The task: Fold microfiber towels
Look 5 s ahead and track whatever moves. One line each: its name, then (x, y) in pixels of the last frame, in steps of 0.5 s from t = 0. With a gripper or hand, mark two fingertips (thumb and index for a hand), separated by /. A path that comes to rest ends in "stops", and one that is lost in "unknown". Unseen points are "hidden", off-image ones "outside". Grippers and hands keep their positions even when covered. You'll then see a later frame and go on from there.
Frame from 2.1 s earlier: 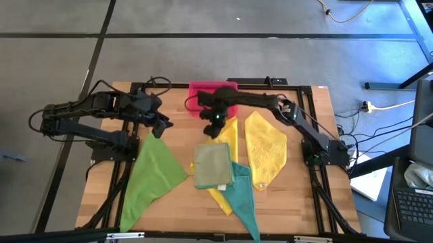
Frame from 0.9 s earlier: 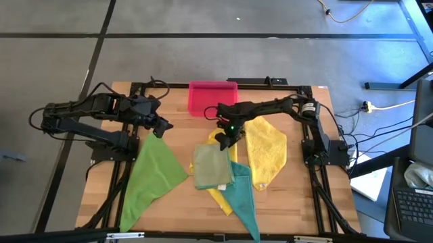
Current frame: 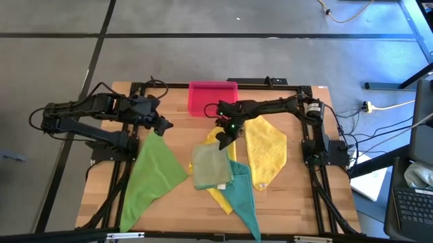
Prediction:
sage green folded towel: (211, 165) (212, 165) (212, 165) (212, 165) (213, 165) (214, 165) (214, 165) (209, 168) (207, 158) (204, 137) (206, 116)
robot's left gripper: (168, 122)/(173, 125) (173, 127)/(176, 133) (190, 159)/(194, 160) (191, 180)/(197, 179) (197, 184)/(204, 183) (200, 184)/(205, 183) (203, 184)/(203, 184) (196, 185)/(196, 185) (194, 155)/(194, 155) (197, 131)/(197, 131) (200, 102)/(200, 102)
robot's right gripper: (220, 149)/(225, 146) (226, 150)/(231, 146) (233, 136)/(238, 130) (244, 133)/(248, 124) (252, 137)/(253, 127) (254, 136)/(255, 126) (254, 136)/(255, 126) (249, 133)/(250, 122) (245, 133)/(246, 123) (241, 128)/(243, 117) (239, 121)/(242, 111)

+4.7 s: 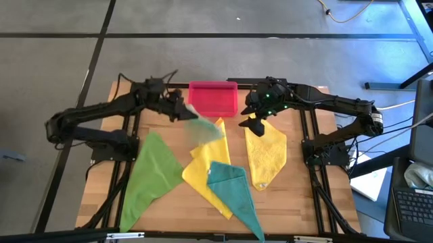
sage green folded towel: (202, 127) (208, 109) (207, 107) (207, 105) (211, 103) (215, 101) (217, 99) stops
hand on the left: outside outside outside outside outside outside outside (206, 239)/(191, 232) (193, 237)/(181, 225) outside outside
robot's left gripper: (197, 116)/(197, 116) (206, 93)/(206, 93) (207, 95)/(207, 95) (214, 93)/(214, 93) (224, 93)/(224, 93) (226, 89)/(226, 89) (223, 89)/(226, 88) (224, 83)/(227, 81) (221, 72)/(224, 70) (195, 69)/(198, 72) (176, 62)/(180, 66)
robot's right gripper: (239, 125)/(241, 115) (239, 119)/(242, 109) (239, 119)/(243, 109) (240, 119)/(245, 110) (240, 120)/(245, 111) (242, 121)/(247, 112) (242, 121)/(247, 112) (242, 121)/(247, 112) (242, 121)/(247, 112) (236, 99)/(242, 89) (218, 83)/(224, 73)

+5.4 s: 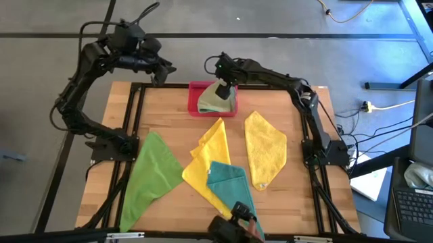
sage green folded towel: (217, 97) (216, 98) (201, 94) (202, 97) (204, 101) (205, 102) (205, 102) (206, 103) (208, 103) stops
hand on the right: (237, 232)/(252, 220) (240, 236)/(252, 228) (230, 236)/(234, 225) outside outside outside outside outside outside outside outside
robot's left gripper: (172, 66)/(176, 70) (174, 71)/(178, 75) (176, 68)/(180, 73) (184, 75)/(185, 78) (186, 93)/(187, 98) (192, 97)/(193, 104) (188, 103)/(190, 111) (191, 110)/(194, 117) (196, 107)/(201, 115) (201, 107)/(207, 114) (202, 110)/(207, 116)
robot's right gripper: (222, 88)/(229, 78) (223, 91)/(224, 89) (210, 83)/(210, 82) (208, 86)/(208, 85) (210, 84)/(210, 84) stops

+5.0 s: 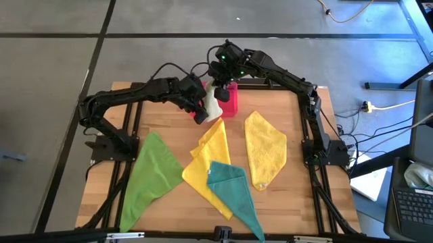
sage green folded towel: (211, 103) (210, 105) (205, 98) (202, 92) (207, 112) (208, 102) (208, 91) (208, 80) (209, 95) (211, 104) (212, 101)
hand on the right: outside outside (233, 241)/(238, 232) (234, 238)/(240, 225) outside (237, 240)/(242, 232) (237, 234)/(243, 223) (237, 229)/(244, 215) (240, 237)/(247, 226) (240, 239)/(247, 229) (241, 234)/(249, 221)
robot's left gripper: (202, 110)/(207, 116) (199, 114)/(199, 115) (186, 86)/(186, 86) (185, 85)/(185, 85) (189, 112)/(189, 112) (191, 102)/(191, 102) (193, 104)/(193, 104) (192, 70)/(192, 70) (191, 102)/(191, 102) (197, 98)/(197, 98) (196, 99)/(196, 100)
robot's right gripper: (211, 85)/(211, 84) (214, 87)/(214, 87) (216, 83)/(216, 83) (217, 86)/(217, 85) (220, 111)/(220, 110) (221, 99)/(221, 99) (222, 103)/(222, 103) (221, 74)/(221, 74) (222, 102)/(222, 102) (227, 102)/(227, 101) (228, 97)/(228, 97)

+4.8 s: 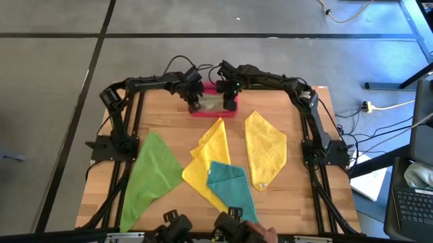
hand on the right: (240, 236)/(248, 223) (242, 232)/(251, 217) (244, 228)/(254, 213) outside outside outside outside outside outside outside outside
robot's left gripper: (196, 102)/(196, 102) (196, 91)/(197, 95) (190, 93)/(191, 97) (186, 80)/(189, 83) (178, 85)/(181, 88) (171, 96)/(174, 100) (171, 100)/(174, 104) (170, 125)/(172, 129) (171, 130)/(173, 134) (177, 138)/(180, 139) (179, 159)/(184, 160)
robot's right gripper: (227, 98)/(227, 98) (230, 96)/(231, 93) (230, 91)/(231, 85) (212, 92)/(213, 88) (206, 121)/(206, 119) (207, 118)/(207, 118) (206, 119)/(206, 118) (211, 128)/(211, 128) (223, 141)/(223, 141) (240, 146)/(240, 146) (253, 145)/(253, 144)

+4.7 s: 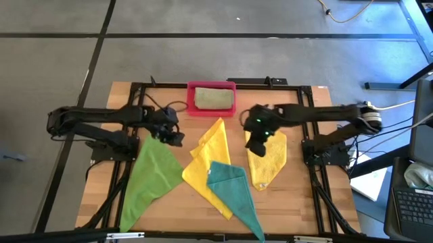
yellow towel: (210, 167) (210, 167) (210, 167) (210, 167) (210, 167) (213, 165) (209, 155) (205, 145) (203, 147) (201, 153) (200, 157)
robot's left gripper: (178, 147)/(182, 148) (178, 167)/(184, 168) (177, 175)/(184, 177) (185, 175)/(191, 177) (185, 173)/(187, 174) (192, 170)/(192, 170) (210, 134)/(210, 134) (212, 111)/(212, 111) (216, 108)/(216, 108) (208, 134)/(208, 134) (192, 131)/(192, 131)
robot's right gripper: (246, 147)/(246, 147) (254, 144)/(254, 144) (253, 145)/(253, 144) (253, 145)/(253, 144) (254, 147)/(254, 147) (248, 145)/(248, 145) (228, 134)/(228, 130) (221, 132)/(221, 128) (218, 128)/(220, 120) (218, 129)/(219, 117) (206, 129)/(206, 116)

